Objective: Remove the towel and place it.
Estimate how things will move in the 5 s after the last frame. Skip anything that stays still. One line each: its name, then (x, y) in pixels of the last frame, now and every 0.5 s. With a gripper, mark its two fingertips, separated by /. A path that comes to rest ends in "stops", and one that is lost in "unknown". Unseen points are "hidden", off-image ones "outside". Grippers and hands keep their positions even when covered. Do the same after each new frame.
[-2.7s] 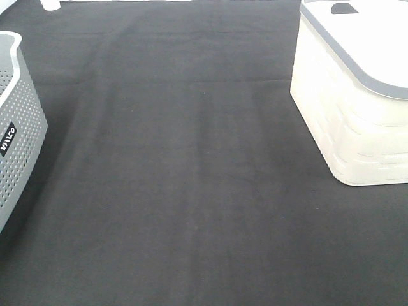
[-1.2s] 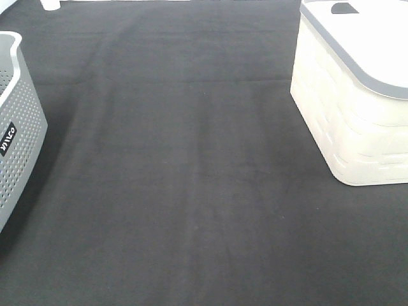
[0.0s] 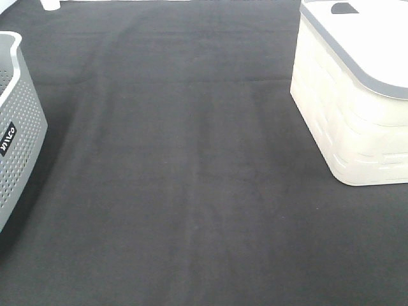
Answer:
purple-grey towel: hidden hidden (4, 64) (21, 29) (120, 29) (127, 53) (134, 76) (135, 84) (133, 82) (146, 81) (158, 80)

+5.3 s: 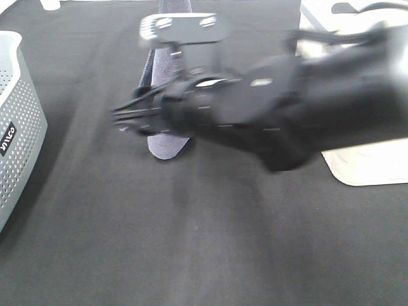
purple-grey towel: (167, 79) (170, 77) (172, 76) (168, 78) (167, 78) (161, 78) (160, 76) (159, 74) (159, 74) (159, 74) (171, 71)
right gripper: (113, 117)/(136, 93) (47, 121)/(72, 95) (45, 127)/(70, 102) (95, 120)/(123, 100) (144, 128)/(168, 108) (153, 147)/(175, 126) (130, 140)/(151, 122) (118, 132)/(135, 115) (117, 127)/(139, 115) (131, 128)/(145, 119) (183, 83)/(185, 77)

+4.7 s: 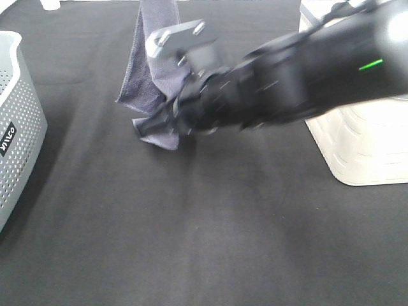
purple-grey towel: (158, 74) (193, 73) (241, 78) (223, 68) (205, 57) (209, 54) (213, 83) (206, 116) (203, 134) (204, 150) (203, 162)
left gripper: outside outside outside outside outside outside (122, 55)/(122, 50) (122, 113)/(121, 108) (116, 149)/(116, 144) (114, 170)/(113, 165) (111, 185)/(106, 174)
right gripper: (139, 129)/(148, 121) (223, 65)/(223, 59) (307, 27)/(305, 22) (293, 25)/(290, 20) (279, 23)/(275, 19) (278, 25)/(276, 20) (280, 65)/(279, 60) (274, 117)/(274, 112) (268, 152)/(268, 147) (271, 185)/(271, 180) (278, 200)/(277, 188)

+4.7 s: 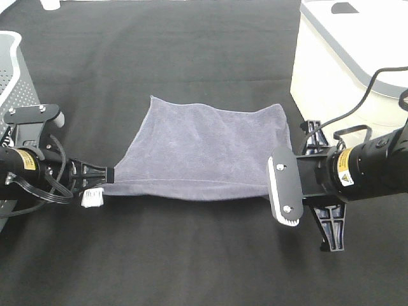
purple-grey towel: (204, 156) (202, 168) stops
left gripper: (113, 177)/(113, 173) (109, 192)/(100, 175) (121, 105)/(113, 87) outside outside outside outside outside outside outside outside
right gripper: (273, 193)/(273, 188) (282, 207)/(280, 187) (276, 145)/(266, 131) (262, 65)/(251, 47) outside outside outside outside outside outside outside

